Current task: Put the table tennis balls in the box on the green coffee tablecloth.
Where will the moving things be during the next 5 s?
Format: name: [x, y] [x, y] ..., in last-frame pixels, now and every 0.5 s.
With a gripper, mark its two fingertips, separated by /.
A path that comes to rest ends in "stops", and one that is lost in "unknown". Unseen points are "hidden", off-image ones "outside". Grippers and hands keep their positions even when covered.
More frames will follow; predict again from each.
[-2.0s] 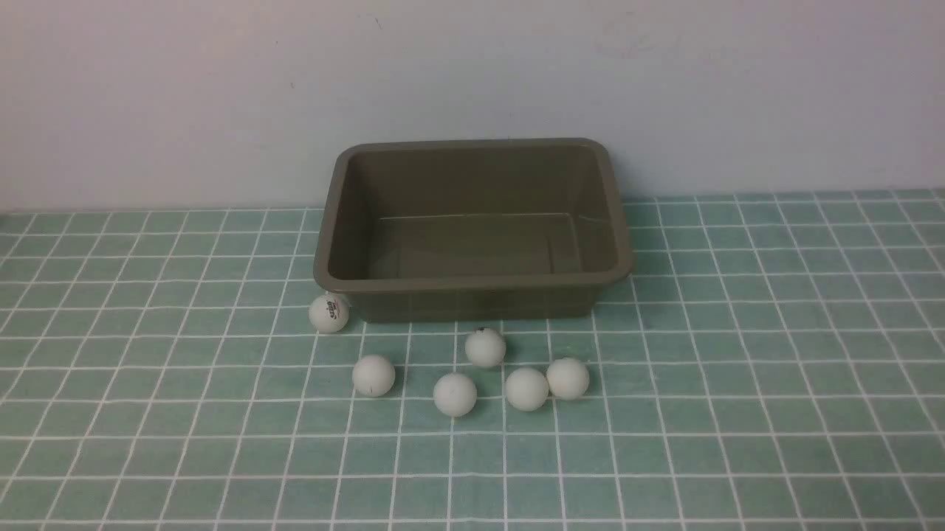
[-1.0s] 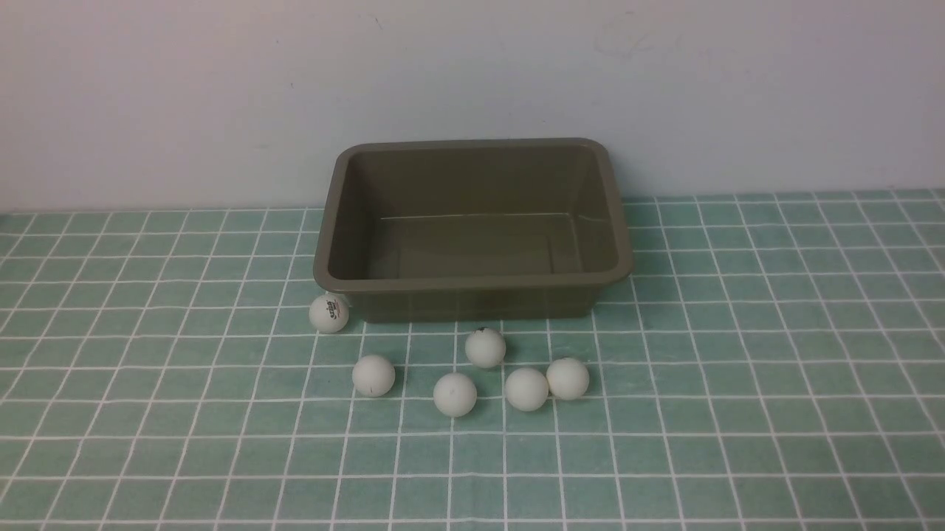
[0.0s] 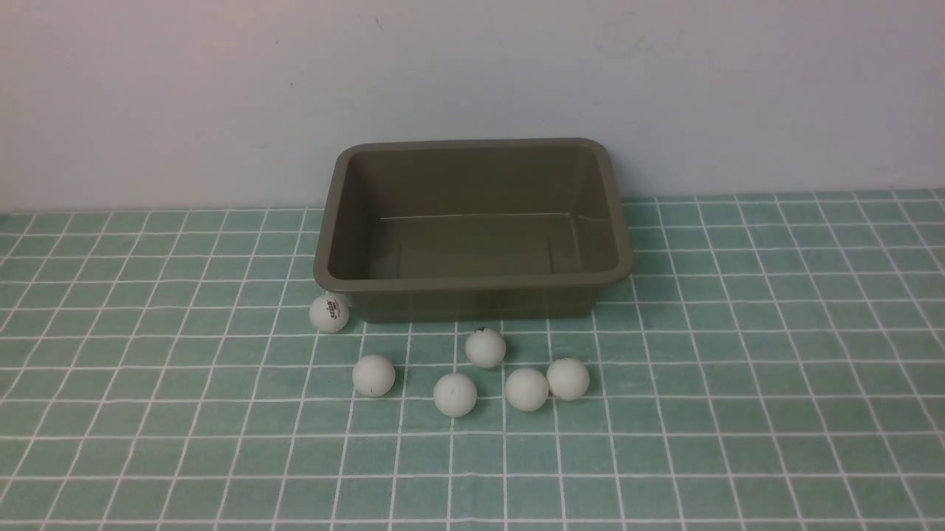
robot's left gripper: outside outside outside outside/[47, 512] [6, 490]/[39, 471] [12, 454]/[67, 464] [72, 483]/[147, 527] [54, 437]/[136, 476] [45, 418]/[128, 454] [51, 423]/[133, 460] [70, 444]/[148, 484]
robot's right gripper: outside outside outside outside outside outside outside [823, 472]/[855, 423] [786, 380]/[816, 354] [674, 339]/[700, 315] [669, 308]/[698, 286]

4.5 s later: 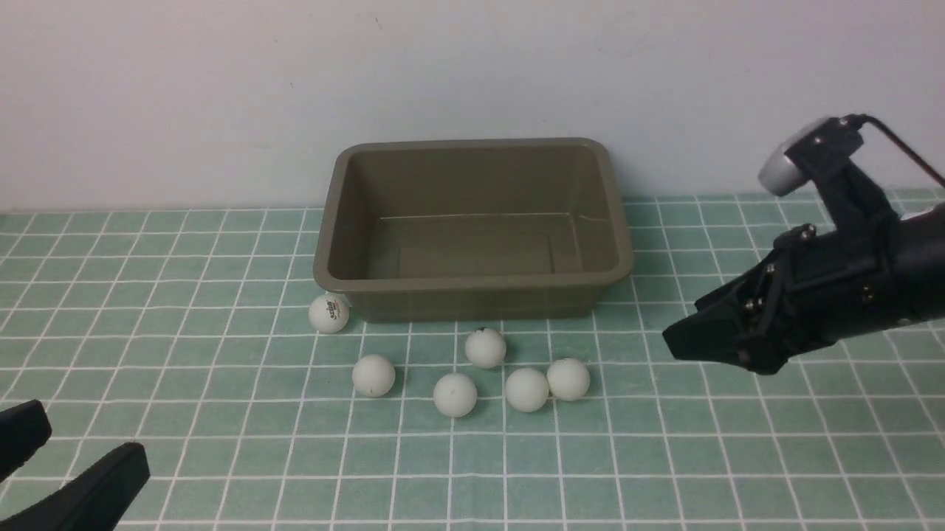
robot's left gripper: [51, 423]/[133, 460] [70, 444]/[148, 484] [76, 452]/[154, 493] [76, 452]/[154, 493] [86, 466]/[162, 509] [86, 466]/[162, 509] [86, 466]/[162, 509] [87, 467]/[163, 511] [108, 499]/outside stops
robot's right gripper: [674, 339]/[700, 315] [669, 308]/[698, 286] [682, 268]/[713, 243] [658, 269]/[690, 253] [732, 217]/[770, 209] [833, 163]/[866, 173] [738, 198]/[758, 191] [661, 270]/[668, 241] [660, 239]/[672, 209] [631, 236]/[644, 211] [630, 250]/[644, 223]

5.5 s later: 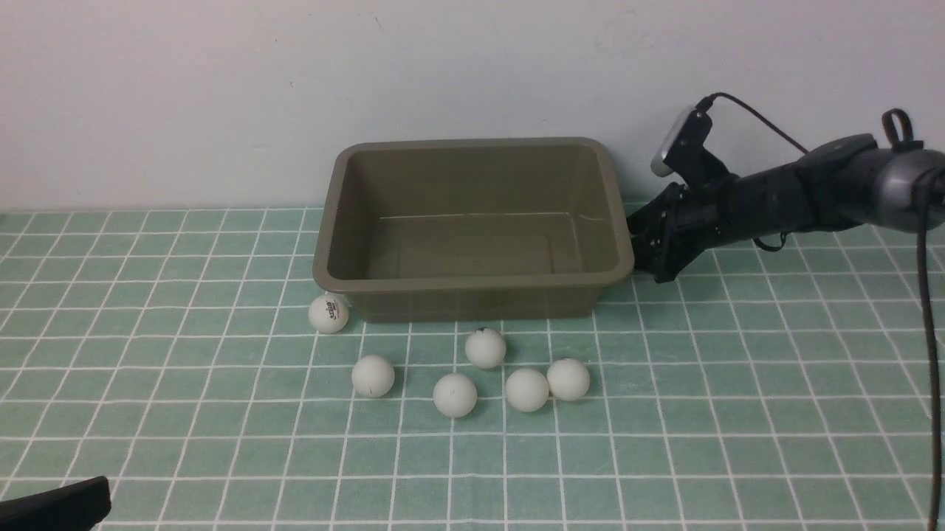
white table tennis ball: hidden hidden hidden [622, 205] [622, 155] [563, 192] [560, 234] [557, 226] [562, 224] [564, 236] [561, 253]
robot's right gripper: [612, 256]/[627, 229] [605, 248]/[623, 221] [605, 248]/[620, 229] [630, 232]/[645, 213] [636, 175]/[651, 154] [574, 207]/[584, 187] [575, 182]/[602, 155] outside outside [761, 354]/[794, 326] [641, 388]/[668, 354]

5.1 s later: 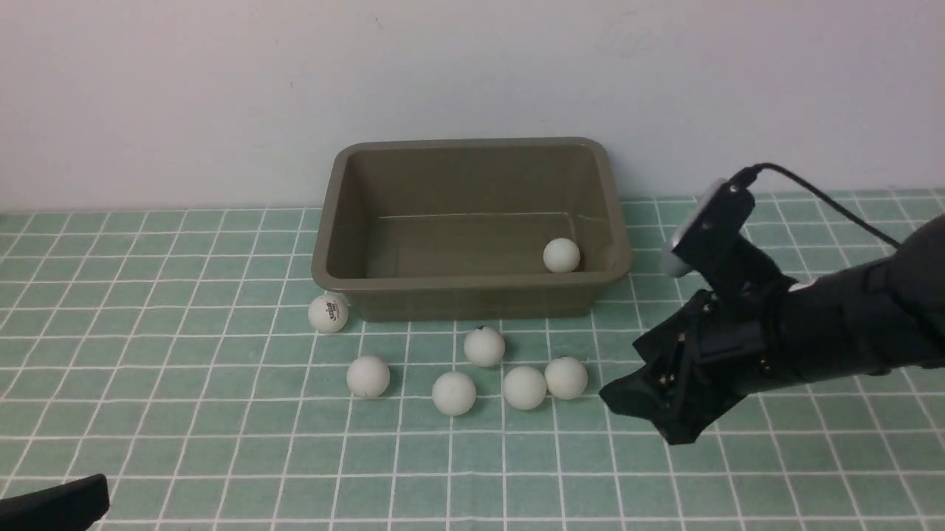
white table tennis ball: [565, 378] [565, 378] [565, 378] [565, 378] [565, 378] [567, 325] [562, 257] [511, 219] [520, 267] [497, 244] [473, 229]
robot's left gripper: [106, 497]/outside [119, 520]/outside stops
robot's right gripper: [627, 389]/[655, 353] [568, 375]/[593, 338] [557, 382]/[582, 350] [560, 374]/[586, 341] [560, 387]/[584, 357] [563, 376]/[582, 351] [563, 259]/[585, 229] [503, 229]/[523, 207] [536, 199]/[567, 169] [660, 47]/[702, 16] [613, 246]/[646, 216]

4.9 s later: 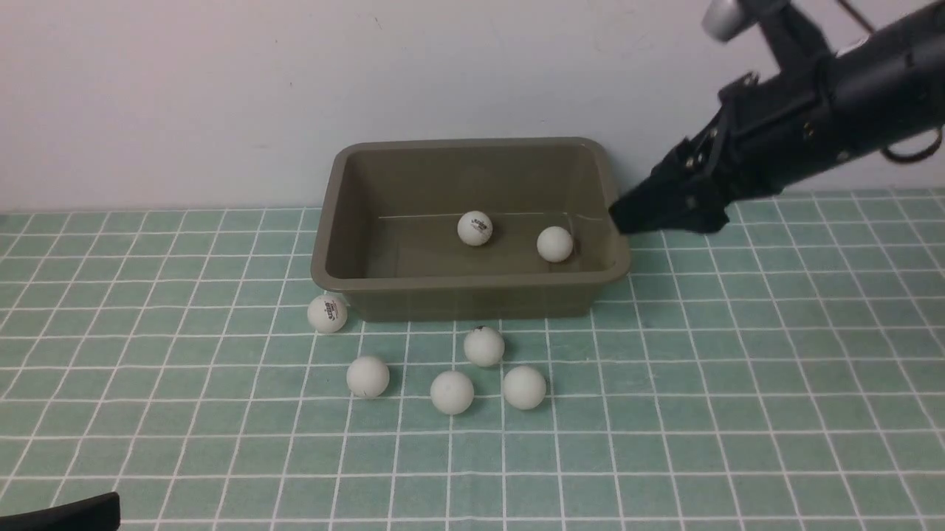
white table tennis ball: [474, 227] [468, 238] [462, 249] [456, 260] [453, 270] [452, 274] [453, 272] [457, 269] [461, 269] stops
white table tennis ball: [524, 388] [524, 388] [524, 388] [524, 388] [524, 388] [522, 381] [530, 298] [529, 216] [519, 218] [513, 253] [506, 289]
robot's left gripper: [117, 517]/outside [112, 506]/outside [113, 509]/outside [118, 518]/outside [118, 518]/outside [119, 518]/outside [119, 518]/outside [119, 518]/outside [119, 518]/outside [99, 497]/outside [80, 473]/[157, 521]
robot's right gripper: [620, 219]/[655, 189] [554, 358]/[590, 318] [533, 403]/[567, 364] [506, 379]/[543, 344] [507, 393]/[543, 361] [513, 402]/[539, 378] [515, 315]/[538, 288] [550, 222]/[577, 194] [496, 230]/[520, 205] [522, 81]/[574, 41] outside

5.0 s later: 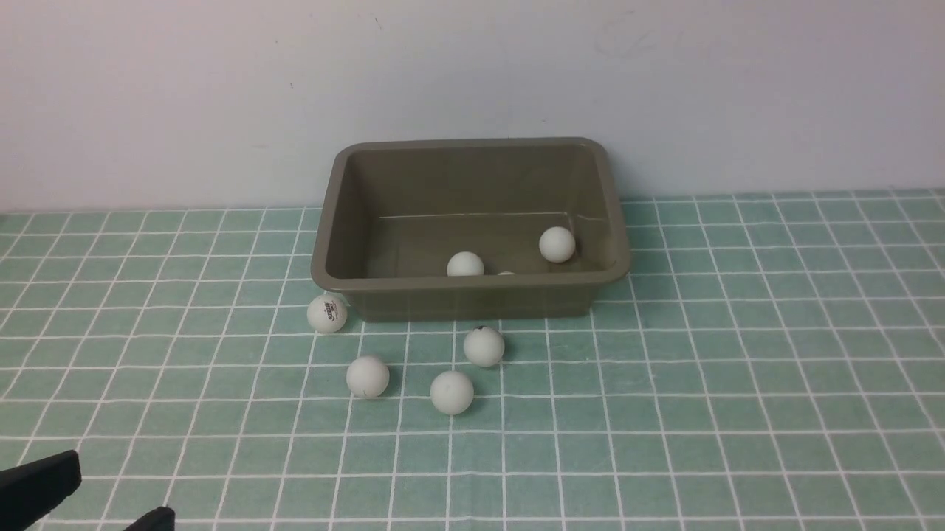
robot's left gripper: [80, 473]/[157, 521] [79, 472]/[156, 520] [75, 467]/[154, 515] [87, 369]/[160, 396] [171, 225]/[224, 251] [161, 224]/[191, 227] [213, 278]/[234, 289] [268, 271]/[291, 308] [281, 276]/[301, 316] [296, 277]/[319, 313] [304, 284]/[328, 317]
robot's right gripper: outside [496, 64]/[522, 28] [813, 149]/[855, 114] outside outside outside outside outside stops

